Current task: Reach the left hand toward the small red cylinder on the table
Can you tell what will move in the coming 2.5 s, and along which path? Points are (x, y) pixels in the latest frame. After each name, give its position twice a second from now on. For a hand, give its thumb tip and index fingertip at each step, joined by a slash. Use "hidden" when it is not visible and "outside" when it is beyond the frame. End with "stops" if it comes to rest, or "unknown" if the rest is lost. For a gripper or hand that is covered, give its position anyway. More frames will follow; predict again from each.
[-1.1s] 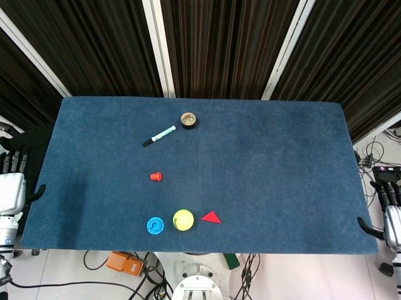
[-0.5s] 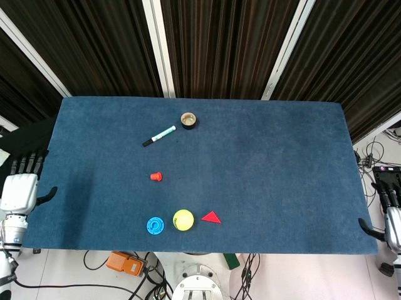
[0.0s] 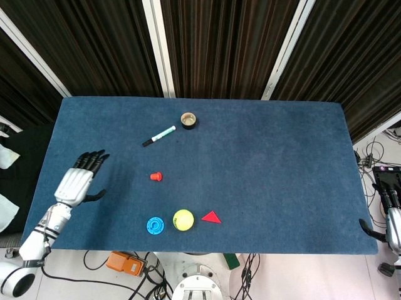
left robot hand: (104, 191)/(108, 156) (138, 190)/(148, 162) (148, 189)/(155, 170) (154, 184)/(159, 171) (155, 179)/(157, 170) (155, 177)/(157, 168)

